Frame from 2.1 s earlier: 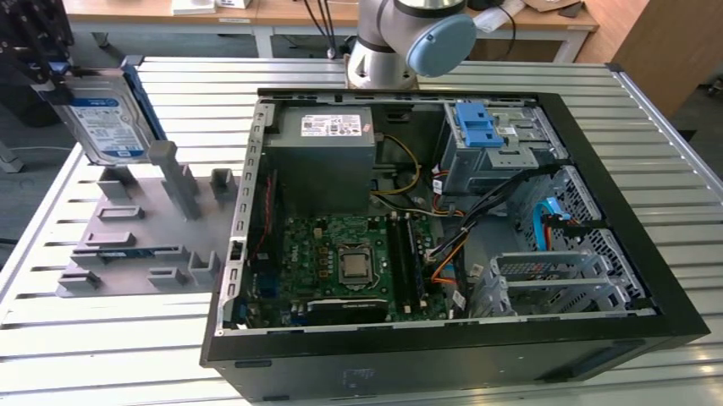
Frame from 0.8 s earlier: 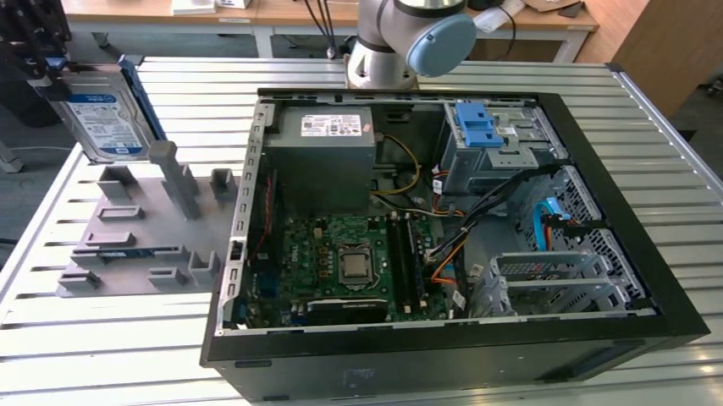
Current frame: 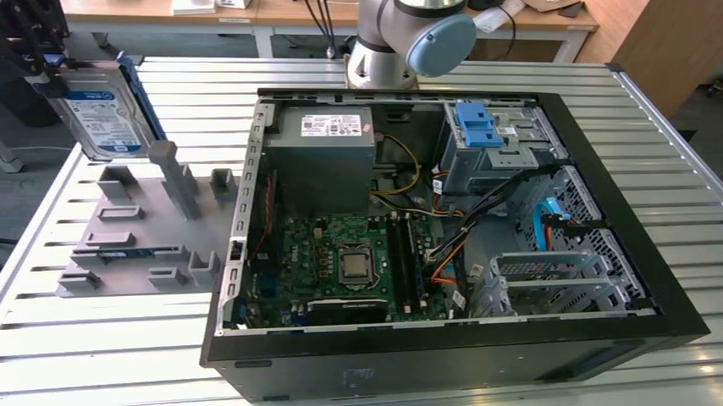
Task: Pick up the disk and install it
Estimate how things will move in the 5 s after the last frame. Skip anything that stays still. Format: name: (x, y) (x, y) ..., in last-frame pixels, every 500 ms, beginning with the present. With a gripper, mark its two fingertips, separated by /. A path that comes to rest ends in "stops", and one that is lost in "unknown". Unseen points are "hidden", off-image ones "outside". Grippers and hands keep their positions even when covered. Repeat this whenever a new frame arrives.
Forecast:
hard disk in blue caddy: (105, 109) (103, 108) (102, 106) (101, 104) (99, 102) (98, 100) (97, 98) (96, 95) (95, 94) stops
black robot gripper: (58, 94)/(62, 81) (56, 92)/(61, 80) (55, 90)/(59, 78) (53, 88)/(58, 76) (52, 86)/(56, 73) (50, 84)/(55, 71) (49, 82)/(53, 69) (47, 80)/(52, 67) (46, 78)/(50, 65) stops

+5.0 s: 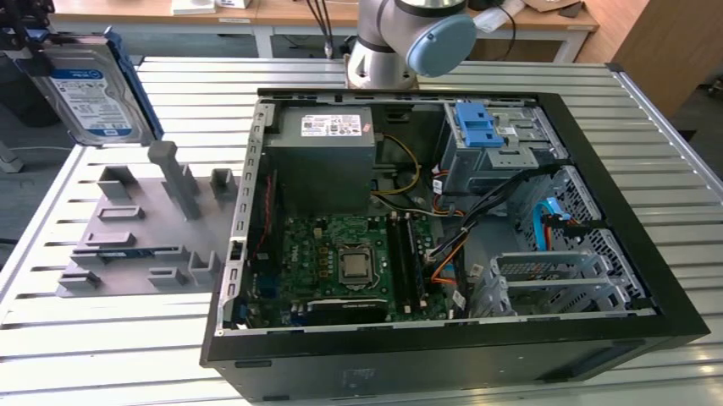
hard disk in blue caddy: (93, 90) (91, 88) (90, 86) (88, 83) (87, 81) (85, 79) (84, 77) (82, 74) (81, 72) (79, 69) (78, 66)
black robot gripper: (43, 73)/(47, 61) (41, 71)/(46, 58) (39, 69)/(44, 56) (37, 67)/(42, 54) (36, 64)/(40, 51) (34, 61)/(38, 48) (32, 58)/(37, 46) (31, 55)/(35, 43) (28, 52)/(33, 40) (26, 49)/(30, 36) (23, 46)/(28, 33)

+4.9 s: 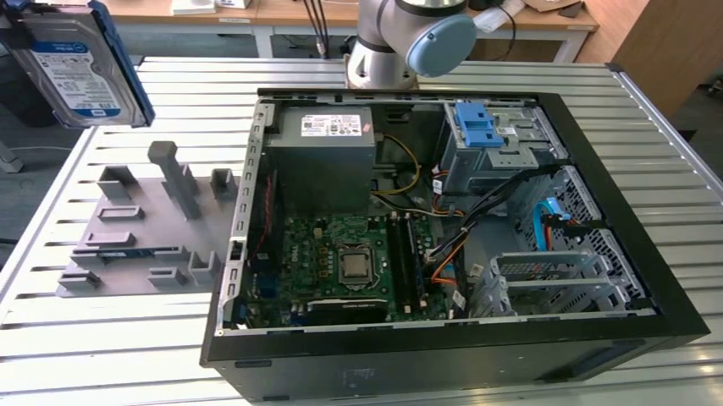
hard disk in blue caddy: (78, 67) (76, 63) (74, 60) (72, 56) (71, 53) (69, 50) (67, 46) (65, 43) (63, 39) (62, 36) (60, 33)
black robot gripper: (24, 46)/(28, 34) (21, 43)/(26, 31) (19, 40)/(24, 27) (17, 36)/(21, 24) (14, 32)/(19, 20) (11, 28)/(16, 16) (9, 24)/(13, 12) (6, 21)/(11, 8) (3, 17)/(8, 5) (1, 13)/(6, 1) outside

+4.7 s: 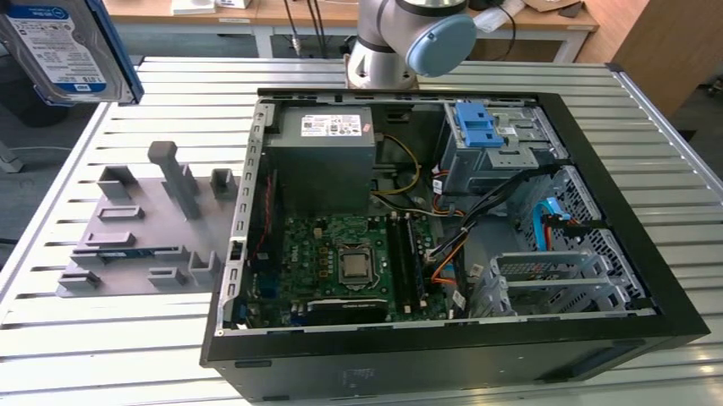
hard disk in blue caddy: (61, 35) (59, 31) (57, 28) (56, 26) (55, 23) (54, 21) (54, 21) (56, 21) (60, 21) stops

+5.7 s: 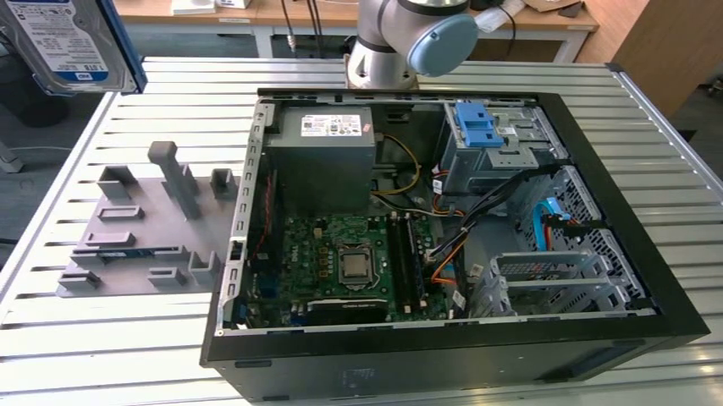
hard disk in blue caddy: (62, 24) (63, 25) (63, 26) (66, 28) (68, 29) (71, 31) (76, 34) (81, 36) (87, 37) (93, 38) (98, 38)
black robot gripper: outside outside outside outside outside outside outside (17, 5)/(22, 0) (24, 7)/(28, 0) (29, 8)/(34, 0) (35, 9)/(40, 0)

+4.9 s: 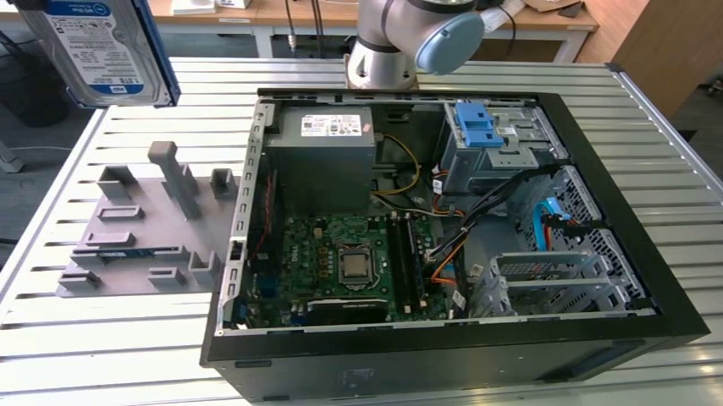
hard disk in blue caddy: (97, 38) (103, 39) (108, 40) (114, 41) (120, 41) (125, 41) (130, 42) (134, 42) (138, 42) stops
black robot gripper: (34, 9)/(38, 0) (40, 10)/(45, 0) (47, 10)/(51, 0) (53, 10)/(58, 0) (59, 11)/(64, 0) (65, 11)/(70, 0) (71, 11)/(75, 0) (76, 11)/(80, 0) (80, 11)/(85, 0) (85, 11)/(89, 0) (86, 11)/(91, 0)

